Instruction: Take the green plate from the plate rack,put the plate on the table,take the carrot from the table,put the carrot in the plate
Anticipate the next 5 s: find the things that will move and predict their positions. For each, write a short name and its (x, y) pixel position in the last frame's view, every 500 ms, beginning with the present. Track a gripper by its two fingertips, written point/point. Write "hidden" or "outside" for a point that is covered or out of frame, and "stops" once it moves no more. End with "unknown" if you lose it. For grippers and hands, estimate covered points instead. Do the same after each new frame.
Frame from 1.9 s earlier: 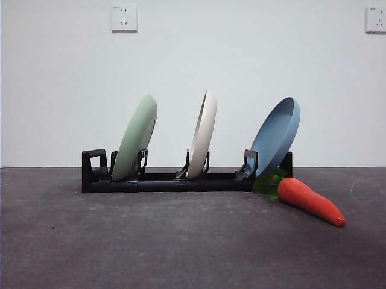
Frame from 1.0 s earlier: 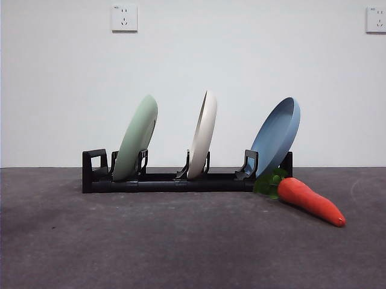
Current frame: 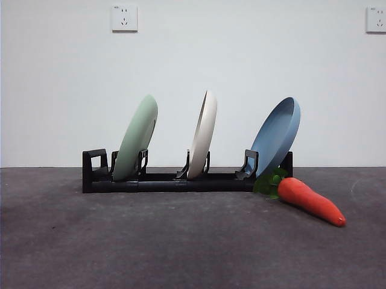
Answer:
green plate: (135, 138) (135, 138) (135, 138) (135, 138) (136, 135) (130, 72) (129, 70) (166, 182) (176, 201) (182, 212) (182, 212)
left gripper: outside outside (129, 95)/(164, 86) (137, 116)/(158, 116) (145, 115)/(151, 117) (140, 44)/(145, 46) (146, 45)/(149, 51) (177, 183)/(179, 195) (185, 204)/(189, 224) (189, 216)/(194, 240) outside

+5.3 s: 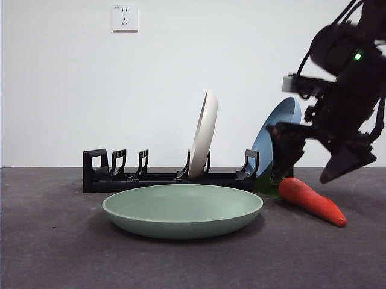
orange carrot with green leaves: (301, 197) (300, 183) (254, 150) (180, 159) (179, 195) (174, 198) stops
right gripper: (273, 182)/(321, 182) (280, 189)/(316, 185) (240, 158)/(262, 151) (165, 168)/(193, 160) (164, 172)/(204, 174) (231, 100)/(276, 116) (366, 41)/(385, 60) (378, 13)/(385, 33) outside outside outside

